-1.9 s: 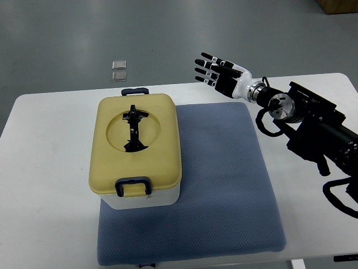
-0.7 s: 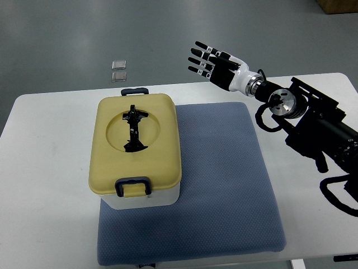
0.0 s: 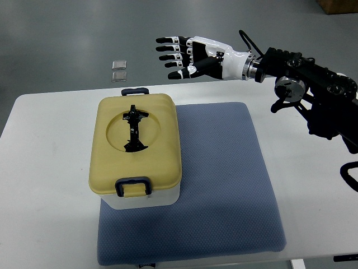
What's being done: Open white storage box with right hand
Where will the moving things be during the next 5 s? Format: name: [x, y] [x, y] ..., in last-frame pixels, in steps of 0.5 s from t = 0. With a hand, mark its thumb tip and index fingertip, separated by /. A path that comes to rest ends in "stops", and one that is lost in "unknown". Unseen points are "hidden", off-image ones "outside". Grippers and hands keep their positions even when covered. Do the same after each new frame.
yellow lid with black handle: [135, 142] [135, 142] [135, 142] [135, 142] [135, 142] [135, 142] [135, 142] [133, 141] [145, 111] [158, 78] [200, 75]
black and white robot hand: [169, 76]/[157, 40] [160, 102]/[123, 57] [138, 124]/[79, 99] [139, 128]/[82, 108] [141, 131]/[85, 118] [139, 129]/[98, 124] [137, 128]/[111, 129] [135, 125]/[121, 132] [150, 89]/[135, 93] [166, 50]/[149, 52] [210, 50]/[194, 50]

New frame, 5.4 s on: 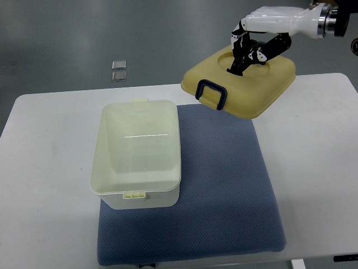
yellow lid with black handle: [239, 80] [248, 97] [240, 113] [234, 122] [232, 133] [231, 140] stops
black and white robot hand: [250, 58]/[237, 56] [261, 78]/[248, 78] [252, 96]/[239, 94] [244, 106]/[230, 105] [239, 115]/[214, 98] [243, 121]/[208, 92] [256, 109]/[223, 77] [239, 69]/[225, 36] [248, 50]/[225, 30] [245, 50]/[225, 32] [242, 49]/[225, 34]

